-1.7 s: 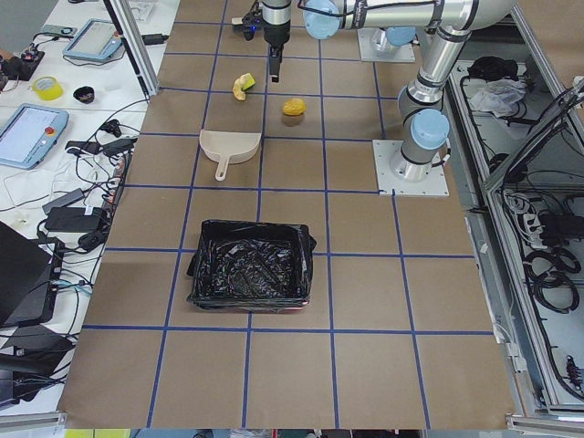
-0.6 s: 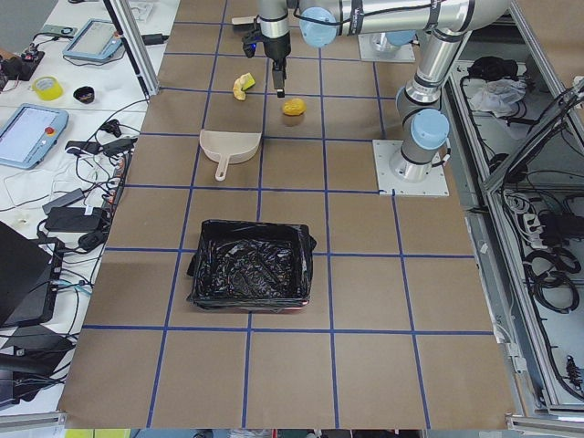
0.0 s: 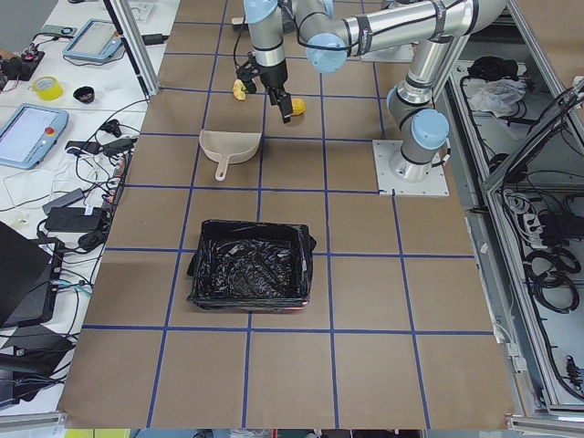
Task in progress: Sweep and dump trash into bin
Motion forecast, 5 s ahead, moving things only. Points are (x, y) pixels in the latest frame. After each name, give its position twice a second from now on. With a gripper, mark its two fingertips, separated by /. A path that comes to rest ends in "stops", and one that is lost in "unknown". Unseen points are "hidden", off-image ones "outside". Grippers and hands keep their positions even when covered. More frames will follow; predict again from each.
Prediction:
robot's left gripper: (286, 122)/(275, 106) (283, 137)/(263, 126) (264, 147)/(239, 140) (228, 154)/(206, 148) (219, 154)/(193, 148) (220, 160)/(195, 157) (225, 167)/(200, 166) (234, 168)/(210, 168) (236, 168)/(213, 169) (237, 173)/(216, 173) (229, 172)/(220, 173)
robot's right gripper: outside outside outside outside (277, 9)/outside (280, 11)/outside (278, 15)/(273, 3) (278, 19)/(274, 8) stops

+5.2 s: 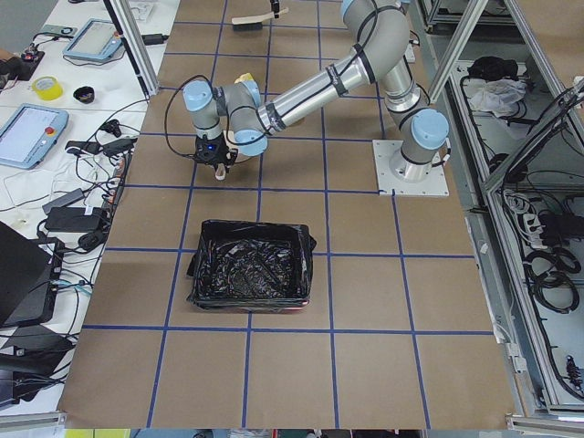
beige dustpan: (229, 150) (230, 146) (229, 131) (231, 124) (233, 117) (235, 115) (236, 113) (236, 111) stops
beige hand brush with black bristles: (256, 19) (256, 19) (256, 19) (256, 19) (256, 19) (256, 19) (256, 19) (253, 19) (250, 29) (247, 39) (245, 48)
robot's left gripper: (227, 172)/(218, 172) (229, 169)/(220, 170) (227, 152)/(218, 153) (226, 139)/(217, 140) (228, 132)/(220, 133) (232, 130)/(223, 131) (230, 127)/(222, 127) (230, 126)/(221, 126) stops
robot's right gripper: (276, 20)/(273, 12) (276, 21)/(274, 14) (276, 21)/(274, 15) (276, 21)/(275, 15) (277, 21)/(275, 16) (277, 21)/(276, 17) (276, 20)/(275, 16) (271, 19)/(271, 15) (264, 24)/(264, 21) (259, 43)/(259, 39) (261, 54)/(261, 50)

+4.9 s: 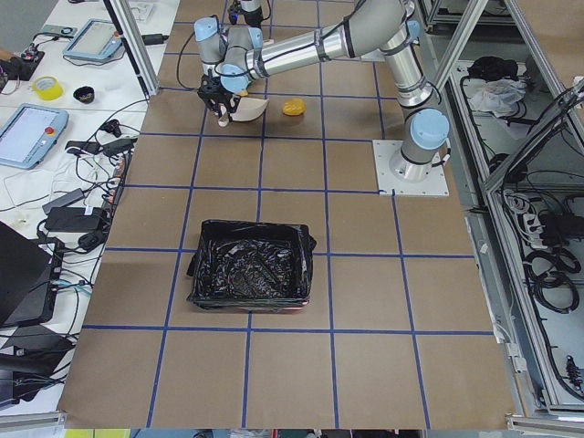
beige hand brush with black bristles: (245, 47) (247, 56) (249, 65) (251, 73) (253, 79) (254, 85) (254, 83) (254, 80) (252, 73) (249, 60) (245, 46)
robot's right gripper: (260, 51)/(260, 47) (264, 61)/(265, 57) (268, 67)/(268, 63) (269, 73)/(270, 69) (270, 78)/(271, 75) (271, 87)/(272, 83) (269, 87)/(270, 83) (264, 78)/(265, 74) (263, 72)/(264, 68) (260, 62)/(261, 58) (255, 48)/(256, 44)

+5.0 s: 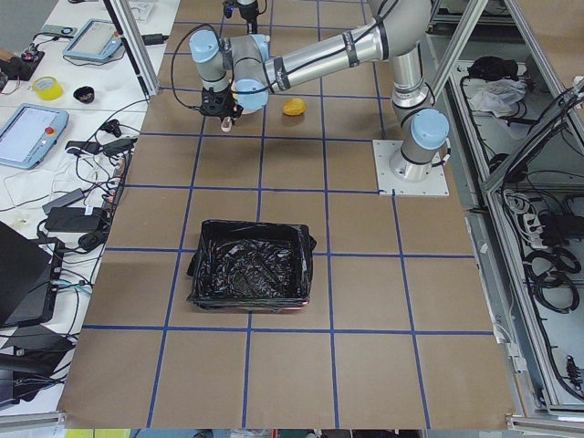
beige dustpan: (235, 99) (249, 112) (264, 123) (273, 129) (282, 134) (286, 135) (285, 130) (283, 126) (283, 124) stops
beige hand brush with black bristles: (245, 45) (257, 49) (269, 53) (281, 67) (293, 80) (300, 90) (302, 95) (304, 101) (303, 100) (301, 97) (296, 91)
yellow-green sponge piece: hidden hidden (264, 116) hidden hidden hidden hidden hidden hidden hidden (282, 119)
robot's left gripper: (233, 124)/(224, 123) (248, 131)/(239, 131) (262, 147)/(253, 146) (275, 155)/(266, 154) (286, 158)/(277, 158) (284, 152)/(275, 152) (282, 150)/(273, 150) (281, 147)/(273, 146) (280, 139)/(271, 138) stops
robot's right gripper: (255, 48)/(256, 44) (262, 41)/(262, 37) (288, 54)/(288, 50) (304, 71)/(304, 67) (316, 81)/(316, 77) (321, 88)/(321, 84) (325, 92)/(325, 88) (327, 101)/(328, 97) (323, 106)/(325, 102) (318, 107)/(319, 103) (314, 98)/(316, 94)

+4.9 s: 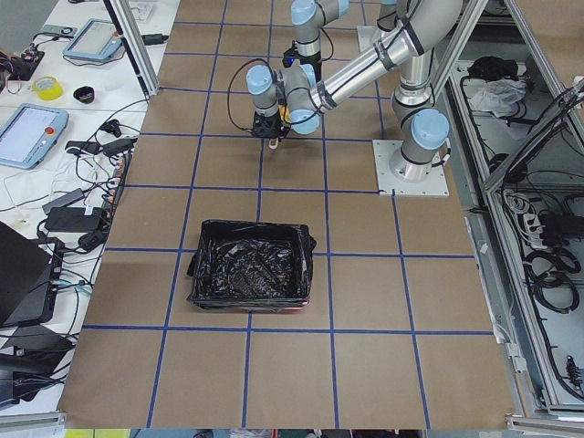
beige dustpan: (282, 120) (275, 124) (268, 128) (260, 136) (252, 152) (246, 169) (241, 191) (235, 214) (235, 242) (238, 261) (239, 265)
beige hand brush with black bristles: (299, 95) (283, 74) (267, 52) (254, 32) (246, 19) (245, 13) (246, 14) (248, 19) stops
yellow-green sponge piece: (284, 119) (277, 123) (269, 127) (261, 136) (253, 152) (247, 171) (241, 194) (234, 218) (234, 245) (236, 263) (236, 262)
orange-yellow bread roll: (288, 112) (281, 116) (274, 119) (266, 128) (260, 143) (256, 161) (250, 183) (244, 207) (245, 235) (252, 254) (265, 256)
robot's left gripper: (280, 141)/(272, 140) (274, 137)/(266, 136) (266, 146)/(258, 146) (259, 162)/(249, 161) (251, 180)/(241, 181) (249, 202)/(238, 203) (238, 216)/(226, 217) (231, 249)/(218, 249) (236, 284)/(222, 285) (236, 308)/(222, 309) (233, 316)/(218, 316)
robot's right gripper: (315, 101)/(317, 97) (310, 80)/(312, 75) (293, 56)/(294, 51) (275, 34)/(275, 30) (265, 20)/(265, 16) (264, 12)/(264, 9) (263, 16)/(263, 13) (265, 20)/(265, 16) (269, 19)/(269, 16) (269, 18)/(270, 15) (271, 23)/(271, 19)

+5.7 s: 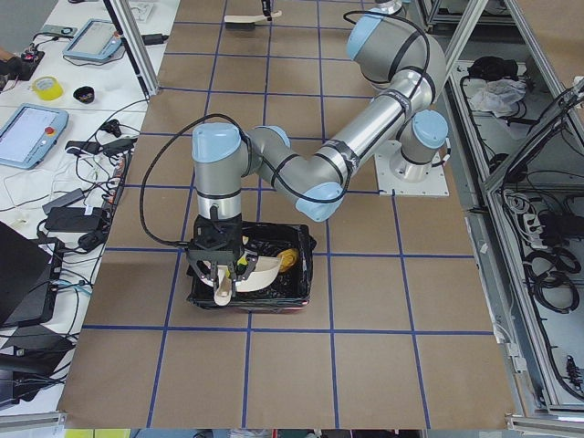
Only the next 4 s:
beige dustpan: (239, 272) (237, 269) (235, 266) (239, 269) (245, 266) (228, 244) (210, 220) (186, 181) (174, 153)
yellow-green sponge piece: (237, 262) (237, 258) (237, 254) (244, 269) (245, 287) stops
robot's left gripper: (234, 296)/(219, 296) (230, 293)/(214, 292) (226, 266)/(211, 266) (231, 267)/(216, 267) (227, 264)/(212, 264) (206, 256)/(192, 254) (201, 240)/(187, 238) (189, 208)/(175, 207) (174, 175)/(162, 175)
robot's right gripper: (269, 22)/(269, 18) (268, 22)/(268, 18) (267, 22)/(267, 17) (259, 14)/(260, 6) (251, 0)/outside outside outside outside outside

